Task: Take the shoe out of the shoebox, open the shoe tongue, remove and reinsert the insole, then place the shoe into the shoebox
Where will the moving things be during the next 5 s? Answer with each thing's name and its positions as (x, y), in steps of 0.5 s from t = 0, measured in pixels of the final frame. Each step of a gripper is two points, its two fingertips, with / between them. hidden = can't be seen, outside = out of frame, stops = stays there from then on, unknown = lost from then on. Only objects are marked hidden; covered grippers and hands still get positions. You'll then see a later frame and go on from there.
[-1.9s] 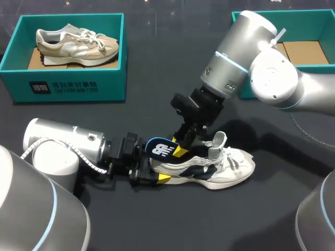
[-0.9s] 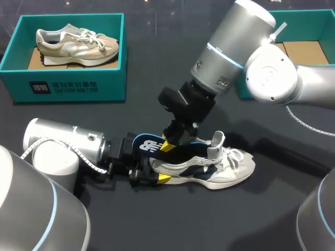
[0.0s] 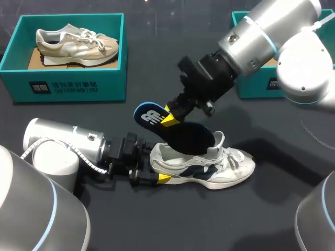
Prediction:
black and blue insole: (176, 130) (176, 115) (189, 114) (201, 118) (210, 127) (229, 139) (236, 143) (239, 145) (241, 146) (240, 148) (239, 150)
robot's left gripper: (172, 155)/(170, 177) (172, 155)/(170, 177) (172, 155)/(170, 177) (172, 155)/(170, 177) (172, 155)/(170, 177) (172, 155)/(170, 177) (172, 156)/(170, 177) (172, 156)/(170, 177) (172, 156)/(170, 177) (170, 154)/(169, 178) (160, 153)/(159, 177)
robot's right gripper: (162, 126)/(162, 124) (164, 108)/(163, 107) (181, 99)/(180, 97) (190, 112)/(190, 110) (200, 117)/(199, 116) (222, 128)/(221, 126) (229, 135)/(229, 134) (236, 138)/(235, 137) (234, 132)/(234, 131) (233, 136)/(232, 134) (233, 136)/(233, 134)

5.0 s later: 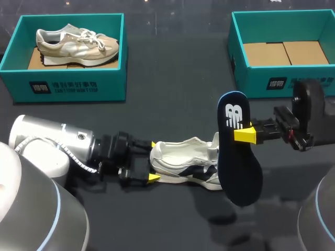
robot's left gripper: (160, 153)/(159, 177) (156, 149)/(155, 174) (157, 147)/(155, 173) (159, 141)/(158, 168) (160, 140)/(159, 168) (163, 140)/(162, 168) (165, 139)/(163, 166) (167, 135)/(164, 162) (176, 126)/(173, 154) (186, 129)/(185, 154) (189, 134)/(188, 155)

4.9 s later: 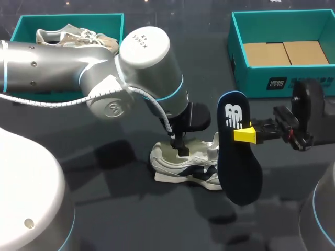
white and navy sneaker: (203, 165) (201, 165) (199, 164) (196, 164) (189, 163) (182, 161) (184, 165) (188, 168) (189, 169) (189, 169) (192, 169)
robot's left gripper: (189, 132)/(187, 155) (193, 140)/(191, 157) (193, 150)/(193, 151) (192, 148)/(192, 149) (188, 143)/(188, 143) (187, 143)/(186, 143) (191, 149)/(190, 149) (194, 154)/(193, 155) (197, 155)/(196, 156) (198, 157)/(197, 157) (204, 157)/(203, 157)

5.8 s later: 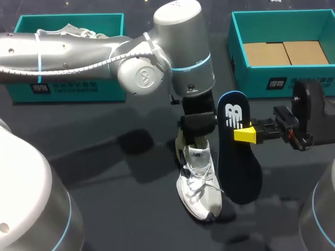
black and blue insole: (239, 150) (239, 150) (239, 150) (239, 150) (239, 149) (242, 144) (252, 129) (255, 116) (253, 104) (252, 98) (250, 97)
robot's left gripper: (224, 147)/(198, 150) (218, 121)/(190, 133) (216, 113)/(191, 128) (212, 106)/(193, 124) (212, 95)/(197, 115) (207, 87)/(197, 110) (203, 83)/(195, 107) (203, 83)/(194, 107) (203, 83)/(195, 107) (205, 81)/(198, 105) (209, 82)/(202, 105)
robot's right gripper: (233, 135)/(232, 134) (233, 135)/(232, 134) (233, 135)/(232, 134) (233, 135)/(232, 134) (233, 135)/(232, 134) (238, 129)/(238, 128) (253, 107)/(252, 106) (254, 98)/(253, 97) (249, 80)/(249, 80) (247, 75)/(247, 75) (246, 74)/(246, 74)

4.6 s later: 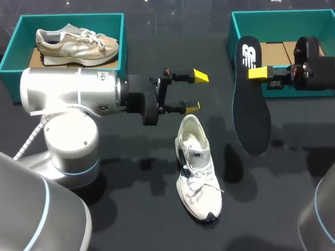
black and blue insole: (251, 97) (250, 97) (243, 95) (236, 94) (232, 93) (227, 92) (222, 93) (217, 95) (211, 96) (205, 98) (198, 99)
robot's left gripper: (207, 81)/(199, 105) (210, 82)/(202, 105) (212, 81)/(206, 104) (215, 80)/(210, 102) (222, 84)/(219, 95) (223, 85)/(221, 90) (223, 89)/(222, 93) (224, 92)/(223, 93) (211, 94)/(211, 95) (198, 98)/(198, 100) (192, 95)/(191, 97)
robot's right gripper: (248, 74)/(247, 75) (245, 75)/(244, 76) (233, 68)/(232, 69) (229, 69)/(229, 70) (222, 73)/(222, 75) (218, 73)/(218, 75) (217, 74)/(217, 75) (217, 73)/(217, 75) (227, 69)/(223, 87) (238, 72)/(233, 93) (238, 72)/(233, 93)

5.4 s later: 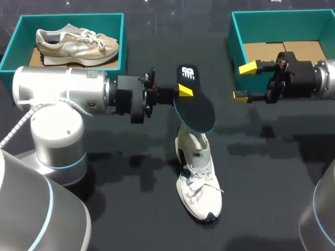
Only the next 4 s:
black and blue insole: (193, 100) (195, 97) (194, 90) (190, 82) (188, 76) (186, 73) (184, 75) (182, 79) (183, 83)
robot's left gripper: (192, 95)/(191, 97) (192, 94)/(191, 96) (190, 90)/(190, 92) (185, 86)/(186, 88) (185, 81)/(186, 83) (185, 79)/(185, 80) (183, 78)/(184, 78) stops

